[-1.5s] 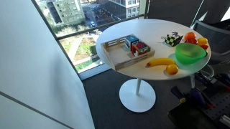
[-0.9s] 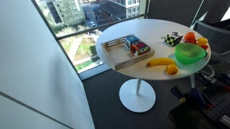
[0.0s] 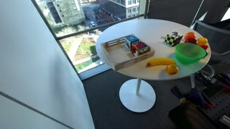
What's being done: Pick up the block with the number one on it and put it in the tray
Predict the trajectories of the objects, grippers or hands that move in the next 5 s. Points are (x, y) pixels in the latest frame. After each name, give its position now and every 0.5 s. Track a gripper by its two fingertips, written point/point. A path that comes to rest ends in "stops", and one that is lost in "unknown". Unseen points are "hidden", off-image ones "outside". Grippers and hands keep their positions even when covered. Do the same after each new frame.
gripper: outside (223, 7)/(209, 11) (206, 10)/(194, 15) (195, 13)/(186, 17) (192, 13)/(184, 17) (192, 14)/(183, 18) (189, 21)/(180, 25) (185, 25)/(176, 29) (181, 28)/(173, 33) (180, 30)/(172, 34) (180, 31)/(172, 35)

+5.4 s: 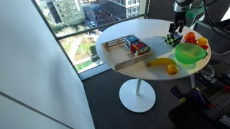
green and black checkered block: (174, 39) (174, 39) (173, 38) (170, 34) (168, 29) (163, 25) (162, 25) (161, 24) (159, 24) (154, 22) (147, 27)
gripper: (180, 33)/(172, 37) (179, 34)/(171, 39) (175, 36)/(171, 38) (172, 32)/(170, 34) (171, 27)/(169, 28) (165, 23)/(163, 24) (163, 22)/(160, 23) (163, 22)/(160, 23) (161, 21)/(159, 22) (157, 19)/(154, 20) (149, 23)/(147, 24)

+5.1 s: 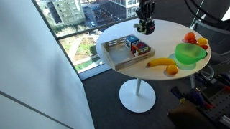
green and black checkered block: (146, 27) (140, 31) (137, 33) (135, 36) (133, 39) (131, 40) (131, 39) (130, 41) (127, 45) (125, 48) (126, 51)
gripper: (148, 24)/(146, 25) (142, 29)/(140, 30) (138, 29)/(136, 31) (136, 32)/(134, 34) (135, 35)/(133, 37) (133, 37)/(130, 38) (132, 36)/(130, 37) (132, 37)/(129, 38) (128, 42)/(126, 44) (126, 45)/(124, 46) (128, 46)/(123, 49)

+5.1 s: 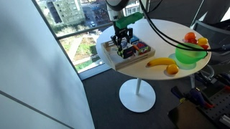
gripper: (129, 45)/(122, 49) (131, 42)/(120, 47) (133, 38)/(121, 44) (139, 31)/(127, 37) (147, 27)/(135, 34) (153, 23)/(140, 30) (160, 17)/(145, 24) (166, 9)/(151, 17) (172, 4)/(155, 12) (176, 4)/(159, 11) (178, 6)/(161, 12)

